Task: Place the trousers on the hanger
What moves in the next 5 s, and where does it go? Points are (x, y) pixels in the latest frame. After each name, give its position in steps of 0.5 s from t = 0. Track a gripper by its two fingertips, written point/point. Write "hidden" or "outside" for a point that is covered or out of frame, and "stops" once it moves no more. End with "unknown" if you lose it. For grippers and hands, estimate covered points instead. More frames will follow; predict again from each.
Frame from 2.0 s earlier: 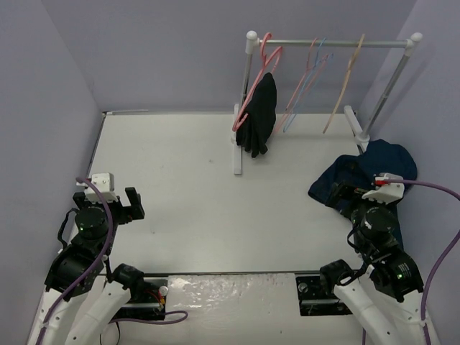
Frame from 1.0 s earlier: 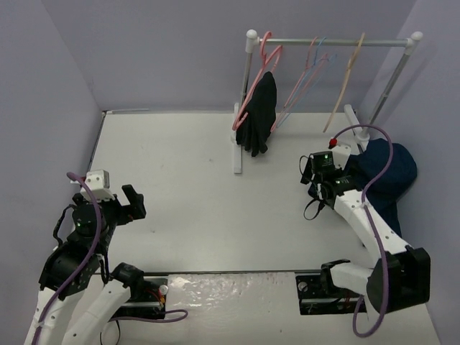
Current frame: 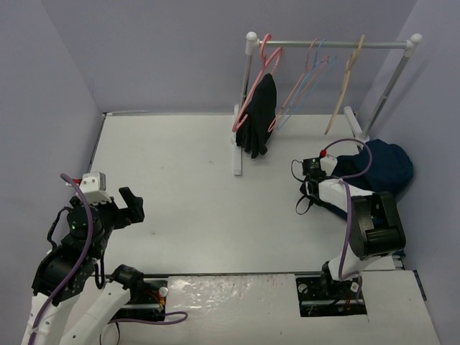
dark blue denim trousers: (368, 185) (307, 205) (269, 211) (237, 208) (218, 207) (218, 207) (218, 207) (218, 207) (216, 208) (204, 199) (199, 200)
left gripper: (75, 198)/(124, 188) (66, 195)/(116, 182) (80, 200)/(125, 190) (111, 212)/(148, 207) (130, 222)/(164, 215) (130, 221)/(165, 207) (130, 206)/(164, 194) (134, 209)/(162, 199) (144, 202)/(149, 201) (119, 168)/(124, 167) (118, 172)/(123, 171)
right gripper: (304, 190)/(309, 191) (217, 189)/(221, 192) (207, 191)/(217, 194) (243, 194)/(263, 198) (267, 200)/(292, 204) (272, 210)/(293, 212) (275, 214)/(291, 216) (276, 215)/(292, 216) (277, 214)/(293, 216) (284, 203)/(302, 206) (278, 201)/(294, 204)

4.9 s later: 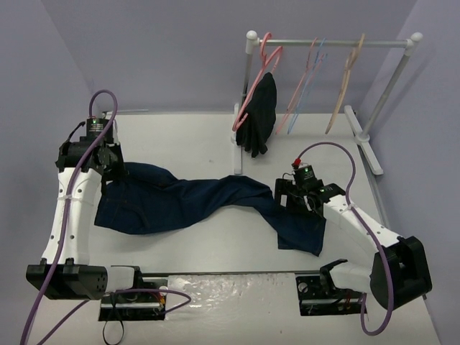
dark blue denim trousers: (201, 202) (193, 194) (186, 185) (189, 204) (190, 208) (192, 207) (185, 207) (175, 207) (166, 206) stops
left gripper: (119, 172)/(124, 172) (111, 169)/(116, 168) (102, 166)/(107, 165) (108, 187)/(113, 185) (111, 192)/(116, 190) (112, 191)/(117, 190) (94, 184)/(107, 178) (72, 175)/(95, 163) (56, 168)/(87, 151) (100, 184)/(132, 176) (124, 195)/(156, 189)
right gripper: (278, 203)/(295, 206) (278, 193)/(289, 195) (279, 182)/(284, 184) (262, 199)/(276, 202) (258, 203)/(276, 203) (266, 198)/(273, 198) (264, 203)/(272, 203) (260, 211)/(273, 211) (255, 217)/(272, 217) (246, 210)/(258, 210) (251, 204)/(256, 204)

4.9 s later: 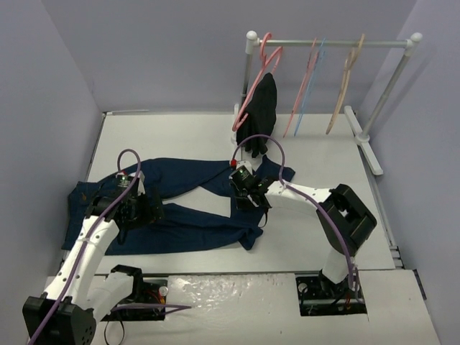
dark blue denim trousers: (166, 206) (172, 206) (180, 205) (187, 205) (188, 206) (188, 211) (188, 215) stops
beige plastic hanger: (345, 83) (345, 83) (355, 84) (368, 84) (365, 83) stops
left gripper: (123, 196)/(155, 190) (126, 194)/(157, 188) (127, 192)/(158, 186) (128, 190)/(158, 185) (131, 188)/(161, 183) (130, 184)/(161, 180) (130, 179)/(161, 175) (130, 179)/(162, 175) (131, 183)/(163, 180) stops
right gripper: (244, 207)/(249, 207) (272, 194)/(277, 195) (297, 185)/(309, 187) (300, 184)/(325, 190) (281, 196)/(305, 203) (268, 222)/(282, 226) (257, 238)/(266, 241) (256, 194)/(276, 200) (256, 166)/(273, 172) (258, 170)/(264, 171) (272, 196)/(286, 200)

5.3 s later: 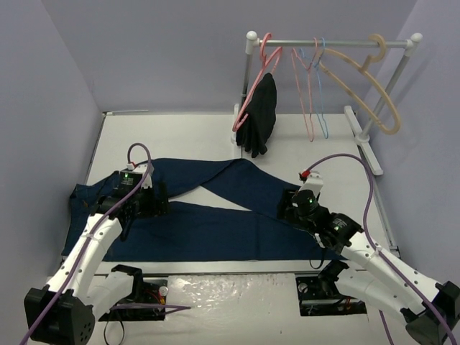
right gripper: (281, 213)/(300, 218) (274, 200)/(282, 194) (264, 183)/(260, 164) (263, 177)/(259, 164) (261, 166)/(261, 163) (254, 161)/(258, 159) (247, 189)/(252, 189) (262, 199)/(274, 203) (286, 194)/(300, 199) (277, 183)/(283, 183) (256, 178)/(261, 178)

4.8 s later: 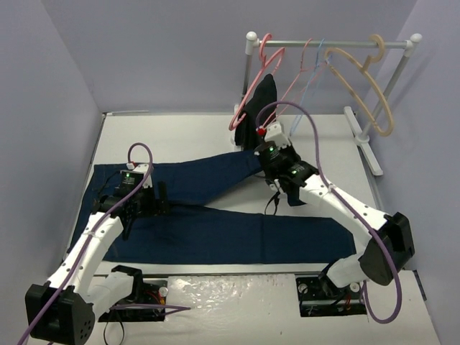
dark blue denim trousers: (197, 214) (197, 215) (198, 215) (198, 215) (198, 215) (198, 215) (206, 214) (214, 213) (218, 213) (218, 212) (227, 206)
left gripper: (131, 185)/(162, 183) (131, 185)/(162, 183) (131, 185)/(162, 183) (131, 185)/(162, 183) (131, 185)/(162, 183) (131, 185)/(162, 183) (131, 185)/(163, 182) (132, 185)/(163, 181) (135, 192)/(164, 186) (141, 205)/(167, 192) (157, 203)/(180, 188)
right gripper: (262, 165)/(267, 163) (248, 194)/(254, 196) (255, 213)/(265, 218) (279, 217)/(293, 226) (286, 220)/(294, 226) (284, 207)/(288, 210) (294, 194)/(305, 199) (305, 181)/(324, 188) (285, 206)/(308, 219) (290, 208)/(312, 229) (310, 196)/(328, 218)

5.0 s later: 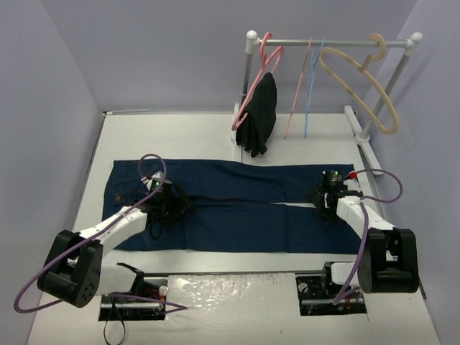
dark blue denim trousers: (227, 206) (231, 206) (231, 206) (231, 206) (232, 206) (238, 204) (238, 195) stops
left gripper: (157, 203)/(180, 188) (157, 202)/(180, 186) (133, 248)/(162, 219) (133, 258)/(156, 228) (140, 244)/(149, 235) (141, 222)/(146, 218) (137, 212)/(141, 208) (137, 208)/(141, 205) (139, 206)/(143, 202) stops
right gripper: (310, 196)/(328, 218) (316, 178)/(335, 196) (303, 190)/(325, 202) (290, 198)/(313, 206) (288, 202)/(311, 210) (289, 210)/(314, 225) (284, 196)/(310, 215) (290, 199)/(315, 220) (297, 209)/(322, 234) (296, 215)/(321, 242) (303, 220)/(312, 229)

